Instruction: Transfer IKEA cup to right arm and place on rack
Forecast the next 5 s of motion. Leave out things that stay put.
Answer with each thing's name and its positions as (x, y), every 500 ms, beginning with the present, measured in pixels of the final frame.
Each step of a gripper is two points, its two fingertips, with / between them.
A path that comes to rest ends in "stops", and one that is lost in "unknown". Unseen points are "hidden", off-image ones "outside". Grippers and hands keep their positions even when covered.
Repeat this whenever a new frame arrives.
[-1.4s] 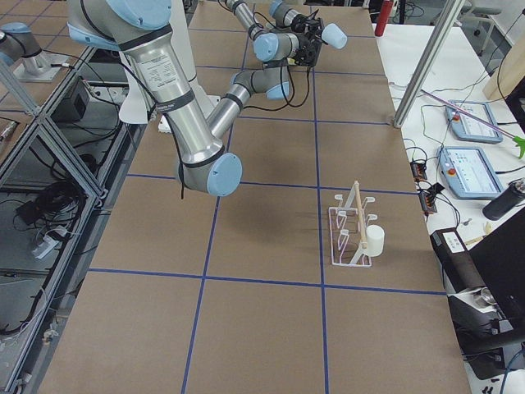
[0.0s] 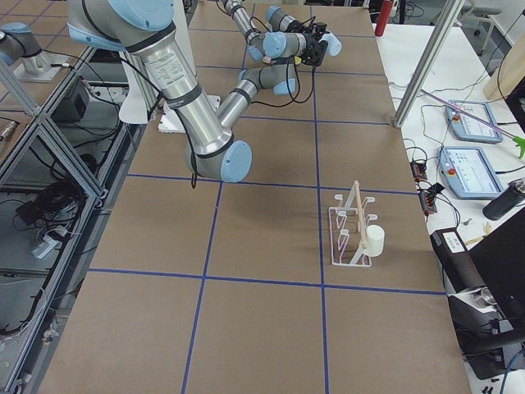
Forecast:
light blue cup: (331, 43) (329, 44) (328, 45) (327, 45) (326, 46) (324, 46) (324, 46) (325, 47) (335, 47) (353, 60) (362, 93)
robot's left gripper: (322, 49)/(323, 49) (322, 49)/(322, 48) (321, 48)/(321, 48) (319, 49)/(319, 49) (315, 49)/(316, 49) (314, 49)/(315, 48) (314, 50)/(314, 49) (310, 55)/(316, 46) (305, 59)/(317, 39) (308, 57)/(317, 36) (314, 59)/(320, 41)
robot's right gripper: (328, 34)/(320, 56) (329, 35)/(321, 57) (330, 35)/(322, 58) (330, 35)/(322, 58) (331, 35)/(323, 58) (331, 35)/(323, 58) (331, 36)/(323, 57) (331, 40)/(325, 56) (343, 39)/(337, 56) (365, 53)/(361, 72) (380, 93)/(377, 112)

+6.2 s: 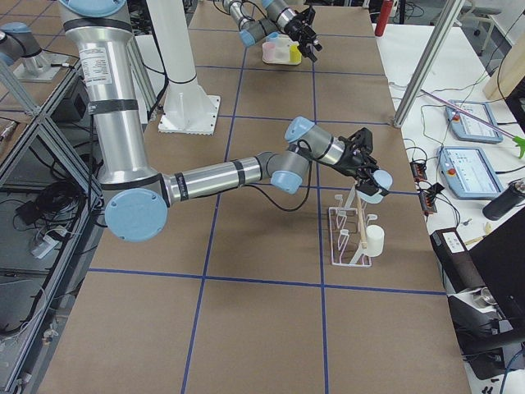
light blue cup: (375, 186) (364, 202) (354, 217) (352, 221) (349, 224) (347, 228) (347, 230) (347, 233) (346, 235) (342, 238) (339, 240)
robot's right gripper: (386, 179)/(387, 194) (369, 192)/(370, 208) (365, 208)/(365, 224) (363, 213)/(363, 229) (359, 216)/(360, 231) (357, 220)/(359, 235) (357, 222)/(359, 236) (357, 226)/(359, 240) (357, 226)/(359, 241) (357, 221)/(360, 241) (363, 206)/(365, 227)

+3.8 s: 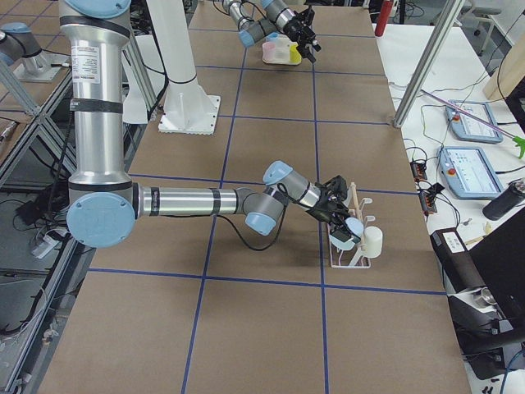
light blue cup: (347, 234) (344, 237) (341, 239) stops
robot's left gripper: (315, 60)/(320, 50) (315, 60)/(320, 50) (315, 60)/(320, 49) (316, 52)/(320, 41) (317, 39)/(319, 32) (310, 31)/(310, 29) (301, 33)/(299, 37) (303, 32)/(299, 38) (307, 33)/(304, 40) stops
robot's right gripper: (357, 226)/(359, 241) (357, 223)/(359, 241) (360, 216)/(362, 236) (368, 185)/(369, 208) (380, 124)/(376, 150) (361, 90)/(356, 115) (342, 75)/(336, 99) (336, 73)/(330, 96) stops

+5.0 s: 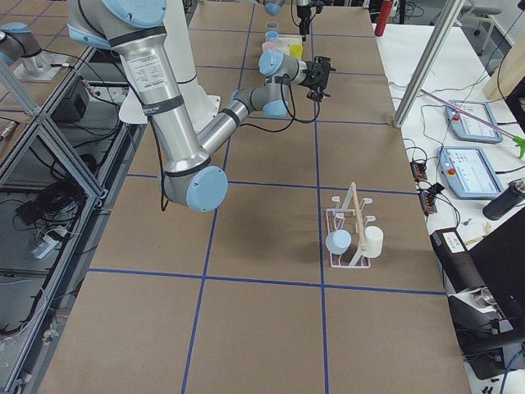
yellow cup: (294, 54) (294, 54) (294, 54) (294, 53) (295, 49) (310, 37) (326, 25) (330, 27) stops
robot's left gripper: (307, 35)/(303, 42) (303, 40)/(299, 47) (299, 45)/(295, 51) (296, 49)/(294, 52) (295, 47)/(295, 48) (306, 30)/(306, 30) (324, 21)/(324, 21) (331, 23)/(331, 23) (331, 31)/(331, 30) (328, 37)/(328, 36) (325, 37)/(325, 37)
robot's right gripper: (334, 72)/(329, 95) (334, 72)/(329, 95) (334, 72)/(329, 95) (334, 71)/(329, 94) (334, 70)/(329, 94) (334, 70)/(329, 93) (333, 66)/(328, 90) (331, 63)/(326, 87) (329, 57)/(324, 81) (325, 47)/(319, 72) (317, 40)/(310, 64)

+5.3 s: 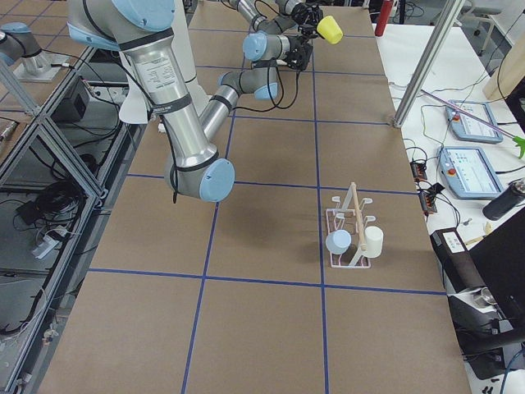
yellow cup: (330, 30) (327, 30) (325, 34) (323, 35) (323, 37) (321, 38) (320, 40) (318, 40) (317, 41) stops
robot's left gripper: (325, 36)/(326, 36) (323, 36)/(323, 36) (319, 41)/(319, 40) (319, 43)/(319, 42) (317, 43)/(318, 43) (315, 45)/(315, 44) (312, 45)/(313, 44) (310, 46)/(310, 45) stops

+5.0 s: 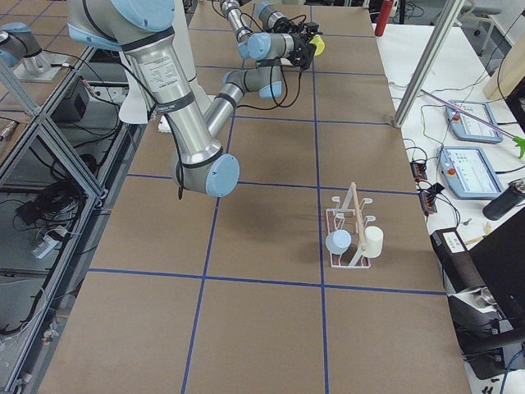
yellow cup: (313, 44) (313, 44) (313, 44) (317, 44) (327, 45) (343, 68) (348, 112) (347, 163) (344, 190) (343, 198) (344, 202)
robot's left gripper: (307, 48)/(307, 47) (305, 49)/(305, 49) (305, 49)/(305, 49) (299, 56)/(308, 41) (296, 58)/(309, 37) (297, 59)/(309, 38) (305, 62)/(311, 45) (312, 61)/(319, 46) stops
robot's right gripper: (321, 34)/(312, 56) (321, 34)/(312, 56) (321, 34)/(312, 55) (322, 36)/(315, 53) (332, 35)/(325, 51) (352, 54)/(345, 72) (360, 98)/(356, 117) (359, 154)/(357, 171) (354, 180)/(352, 195) (355, 191)/(353, 206) (356, 192)/(354, 207)

